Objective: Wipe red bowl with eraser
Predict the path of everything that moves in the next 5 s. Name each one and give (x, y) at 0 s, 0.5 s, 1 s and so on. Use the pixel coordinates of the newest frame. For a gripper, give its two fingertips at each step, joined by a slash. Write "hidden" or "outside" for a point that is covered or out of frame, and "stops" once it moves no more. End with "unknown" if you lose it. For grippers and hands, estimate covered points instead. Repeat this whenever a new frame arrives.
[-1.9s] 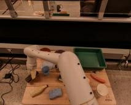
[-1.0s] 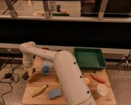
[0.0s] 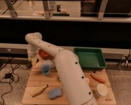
black eraser: (32, 63) (36, 63) (36, 62) (38, 58) (40, 57) (41, 56) (42, 54) (41, 51) (41, 51) stops
robot's right gripper: (30, 63)/(30, 62) (34, 62)/(34, 61) (34, 60)/(34, 59) (37, 56)/(36, 55) (39, 55)/(39, 54) (39, 55)/(39, 54) (40, 53)/(39, 52) (39, 50)/(39, 49) (40, 51)/(40, 50) (40, 51)/(39, 50) (41, 50)/(40, 49)

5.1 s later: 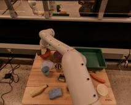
black eraser: (43, 51) (44, 53) (46, 52) (46, 51) (45, 50) (43, 49) (42, 49) (41, 50) (38, 53) (39, 53) (42, 51)
red bowl: (45, 53) (45, 53) (44, 53) (44, 53) (43, 53) stops
robot's right gripper: (41, 50)/(40, 50) (41, 52)/(41, 51) (44, 51)/(44, 51) (45, 51)/(45, 51) (45, 51)/(45, 50) (42, 48)/(42, 48) (41, 48)/(41, 47) (41, 48)/(41, 47) (36, 52)/(36, 51) (36, 53)/(36, 52) (40, 51)/(40, 50)

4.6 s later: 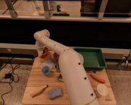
black eraser: (39, 53) (42, 51) (43, 50) (41, 49) (40, 49) (41, 50) (43, 50) (44, 49) (41, 50) (42, 51) (44, 52)
robot's right gripper: (37, 52)/(37, 52) (41, 50)/(41, 50) (41, 50)/(41, 49) (39, 49)/(39, 48) (38, 48)/(38, 47) (40, 49)/(39, 48) (41, 50)/(41, 50) (43, 48)/(42, 47) (40, 50)/(39, 49) (40, 49)/(39, 49) (42, 49)/(42, 49)

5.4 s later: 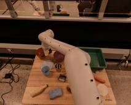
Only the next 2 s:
black eraser: (46, 53) (44, 53) (42, 52) (42, 51) (42, 50)
robot's right gripper: (44, 52)/(44, 51) (42, 53)/(42, 53) (39, 51)/(39, 51) (39, 49)/(39, 49) (40, 49)/(40, 48)

